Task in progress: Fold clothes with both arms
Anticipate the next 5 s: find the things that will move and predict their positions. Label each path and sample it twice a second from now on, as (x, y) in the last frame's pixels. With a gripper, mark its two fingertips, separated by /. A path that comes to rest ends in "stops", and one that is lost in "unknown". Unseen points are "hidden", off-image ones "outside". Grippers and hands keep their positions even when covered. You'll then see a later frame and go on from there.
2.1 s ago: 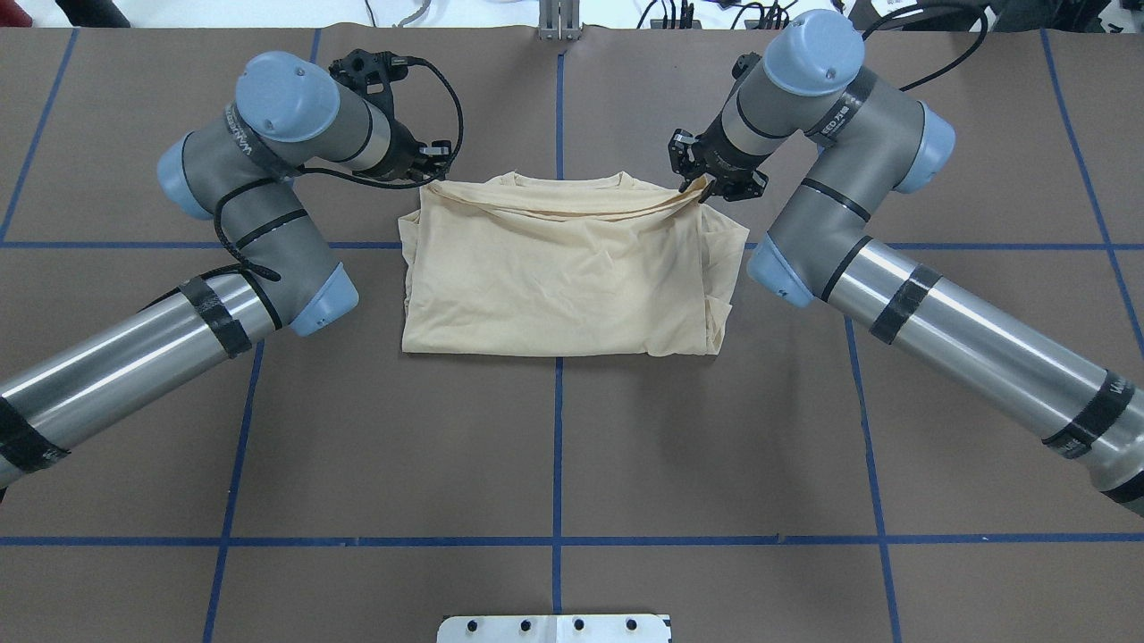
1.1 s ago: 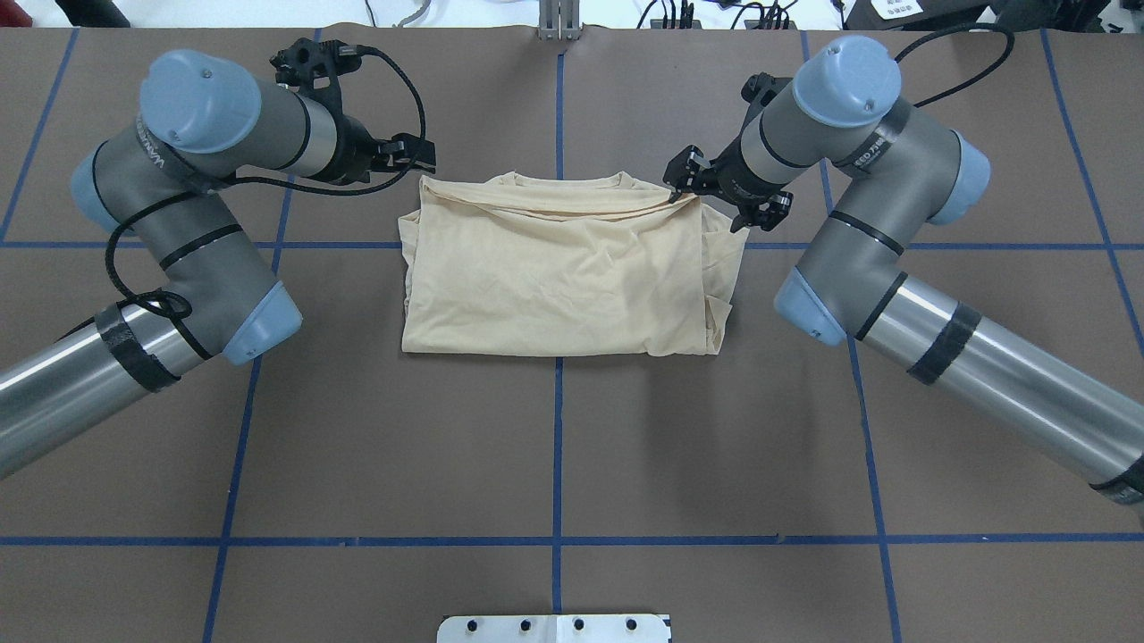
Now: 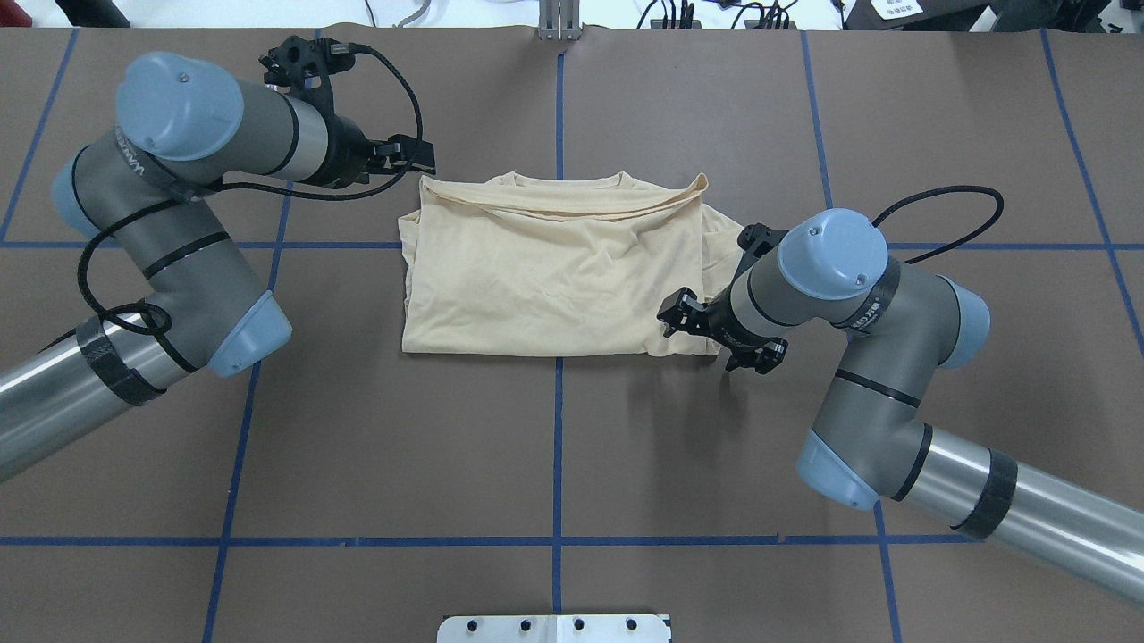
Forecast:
cream T-shirt: (565, 268) (565, 268) (565, 268) (565, 269) (565, 270) (558, 297) (550, 342) (550, 394) (557, 412) stops
robot's left gripper: (371, 175)/(432, 168) (372, 178)/(432, 171) (368, 181)/(429, 174) (367, 182)/(427, 175) (367, 182)/(426, 176) (363, 185)/(421, 179) (356, 187)/(415, 181) (347, 194)/(406, 188) (355, 205)/(414, 200) (368, 270)/(425, 264) (384, 324)/(440, 316)
robot's right gripper: (670, 333)/(726, 363) (671, 329)/(726, 358) (670, 333)/(720, 359) (679, 341)/(707, 356) (687, 349)/(691, 350) (664, 383)/(668, 385) (616, 479)/(619, 481) (571, 548)/(577, 551) (559, 504)/(611, 532) (592, 359)/(655, 401) (610, 317)/(674, 359)

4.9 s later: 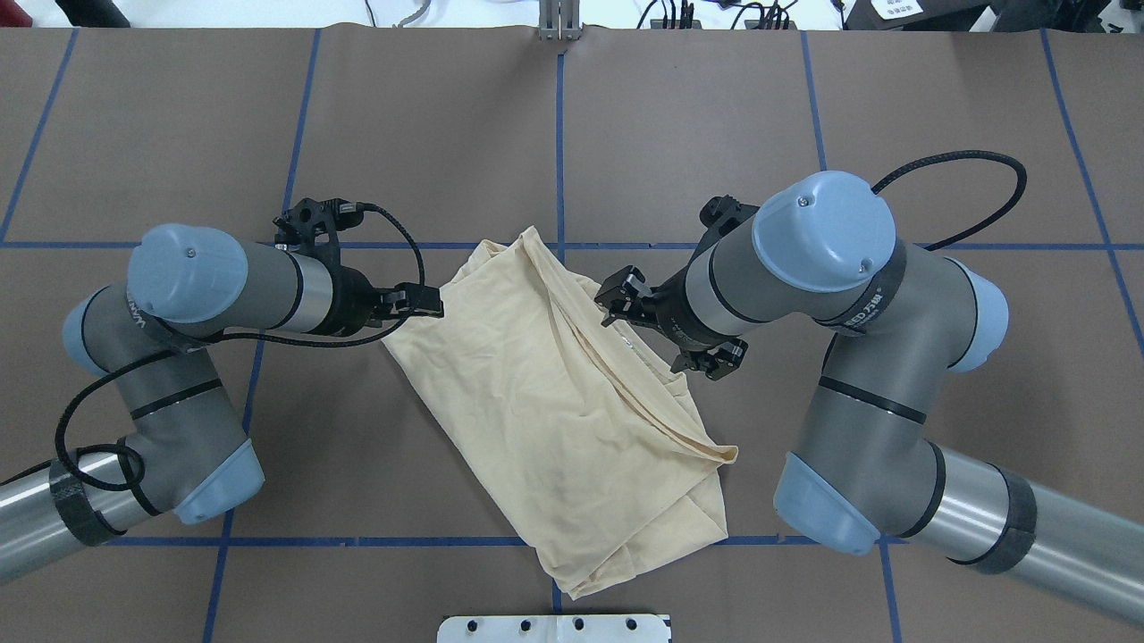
cream T-shirt: (558, 413) (558, 413) (558, 413) (558, 413) (558, 413) (558, 413) (556, 410) (550, 400) (543, 390) (536, 374) (528, 354)
robot's left gripper: (384, 317)/(440, 309) (382, 331)/(437, 322) (377, 338)/(433, 329) (382, 349)/(437, 341) (389, 349)/(439, 342) (397, 348)/(436, 343) (415, 341)/(420, 340) (407, 320)/(409, 320) (420, 272)/(422, 272) (453, 222)/(454, 222) (459, 199)/(461, 198)
robot's right gripper: (608, 322)/(671, 364) (613, 312)/(676, 353) (614, 310)/(677, 352) (615, 310)/(678, 352) (616, 309)/(679, 351) (617, 309)/(680, 351) (620, 310)/(683, 352) (625, 308)/(687, 350) (630, 299)/(692, 341) stops

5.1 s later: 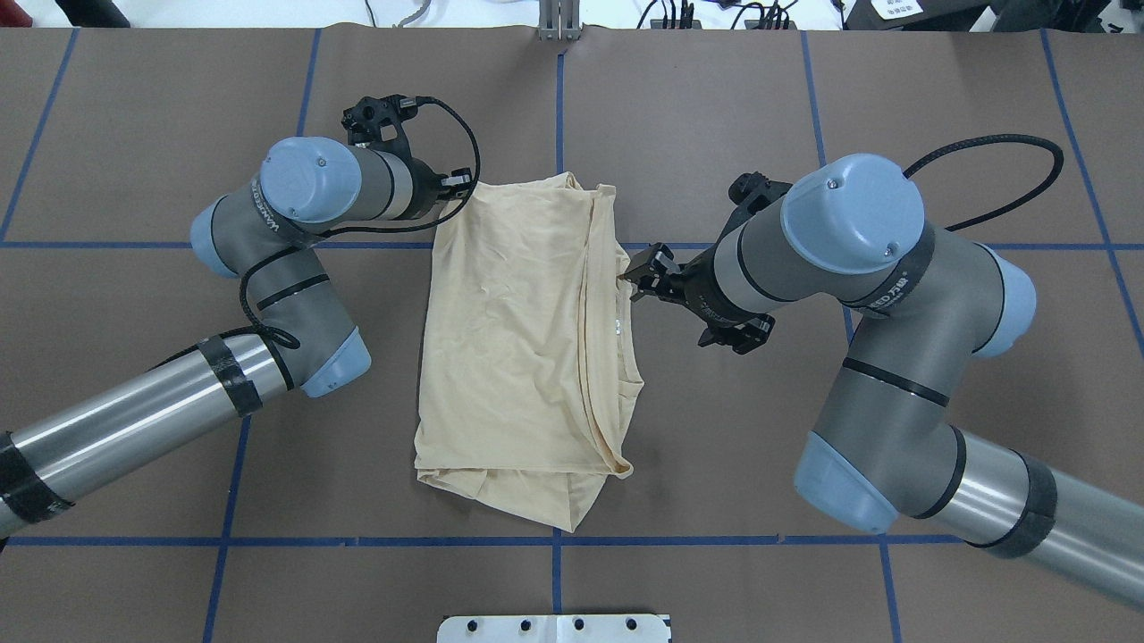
robot's left gripper: (454, 193)/(461, 191) (404, 168)/(449, 159) (347, 186)/(403, 181) (331, 198)/(387, 194) (329, 201)/(385, 196) stops
robot's right gripper: (637, 297)/(699, 337) (619, 317)/(686, 342) (594, 371)/(664, 370) (576, 386)/(640, 375) (582, 387)/(632, 377) (588, 390)/(633, 380) (594, 388)/(627, 381) (603, 380)/(616, 377) (599, 379)/(614, 376) (597, 381)/(608, 379) (597, 387)/(606, 384)

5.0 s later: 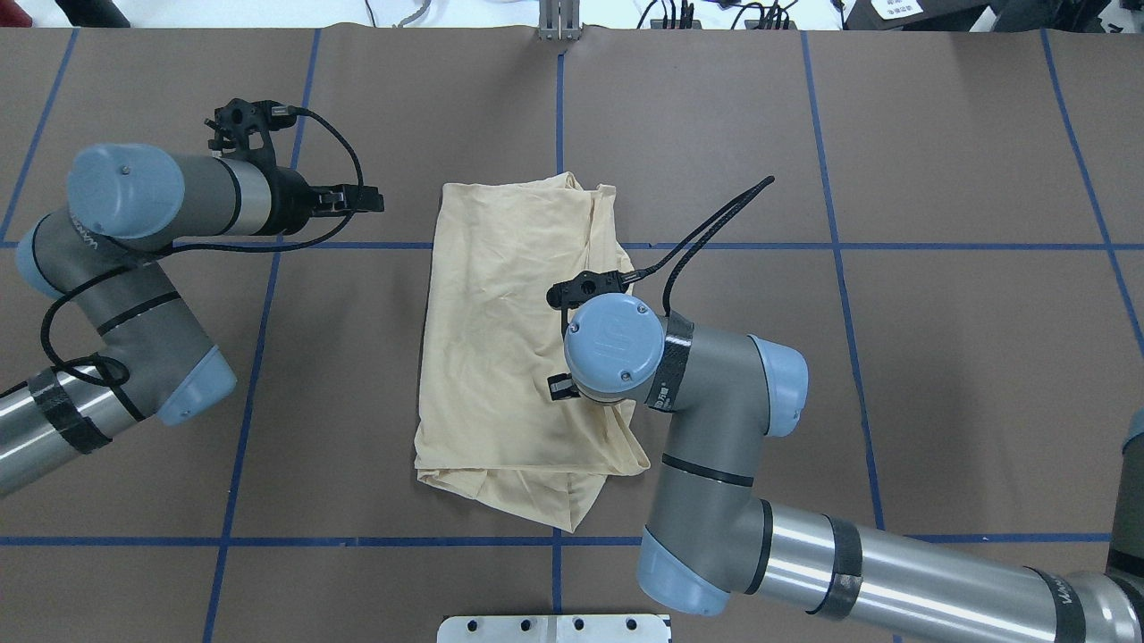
robot's left gripper: (325, 208)/(381, 204) (326, 208)/(382, 203) (328, 207)/(384, 202) (331, 205)/(386, 200) (329, 206)/(385, 201) (331, 206)/(386, 201) (342, 233)/(391, 221) (373, 333)/(416, 312) (411, 422)/(458, 397) (413, 446)/(463, 421) (413, 461)/(464, 437)
robot's right gripper: (597, 387)/(606, 384) (603, 387)/(604, 387) (611, 384)/(612, 384) (658, 390)/(658, 390) (652, 393)/(678, 388) (621, 361)/(688, 350) (603, 356)/(674, 360) (590, 367)/(663, 382) (578, 381)/(653, 400) stops

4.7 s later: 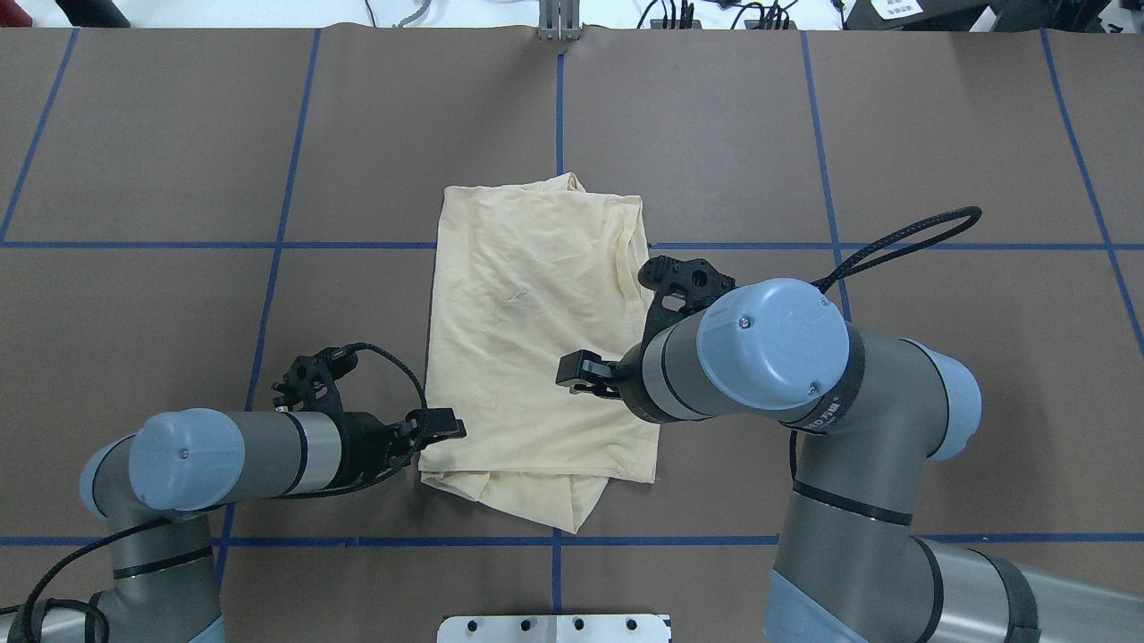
robot's left gripper: (412, 453)/(463, 428) (414, 464)/(464, 440) (421, 466)/(466, 445) (442, 462)/(461, 454) (453, 465)/(456, 463) stops
robot's right gripper: (576, 385)/(650, 405) (576, 386)/(650, 405) (575, 386)/(650, 405) (576, 388)/(650, 407) (569, 424)/(640, 450) (572, 439)/(635, 472) (564, 439)/(625, 471) (566, 447)/(627, 480) (570, 457)/(631, 490) (570, 465)/(630, 498) (571, 467)/(627, 499)

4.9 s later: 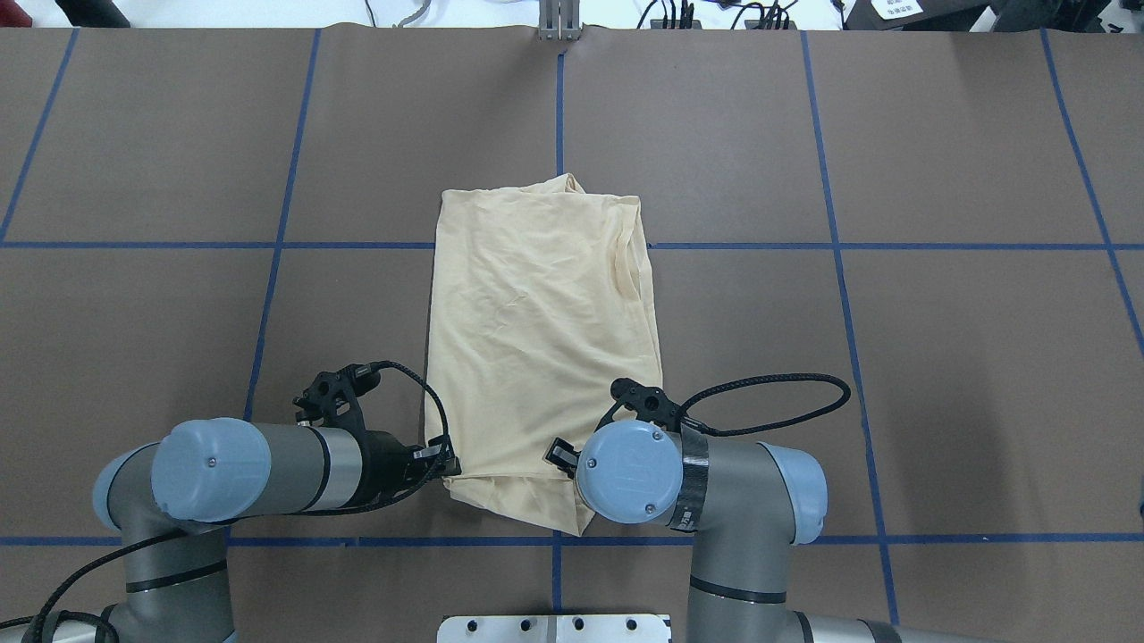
cream T-shirt: (540, 348) (540, 348) (540, 348) (540, 349) (541, 351) (542, 355) (543, 380) (537, 414) (534, 388) (533, 369) (533, 342)
robot's left gripper: (455, 466)/(458, 464) (455, 466)/(458, 464) (455, 467)/(458, 465) (456, 469)/(459, 468) (457, 469)/(460, 468) (460, 469)/(464, 468) (468, 507)/(471, 506) (468, 560)/(472, 559) (454, 502)/(458, 501) (427, 390)/(430, 389) (431, 310)/(434, 309)
robot's right gripper: (571, 467)/(628, 499) (571, 467)/(626, 498) (577, 468)/(620, 493) (589, 469)/(614, 484) (606, 477)/(607, 478) (605, 478)/(607, 479) (617, 497)/(618, 498) (625, 524)/(627, 525) (632, 440)/(633, 441) (623, 340)/(625, 341) (595, 269)/(597, 269)

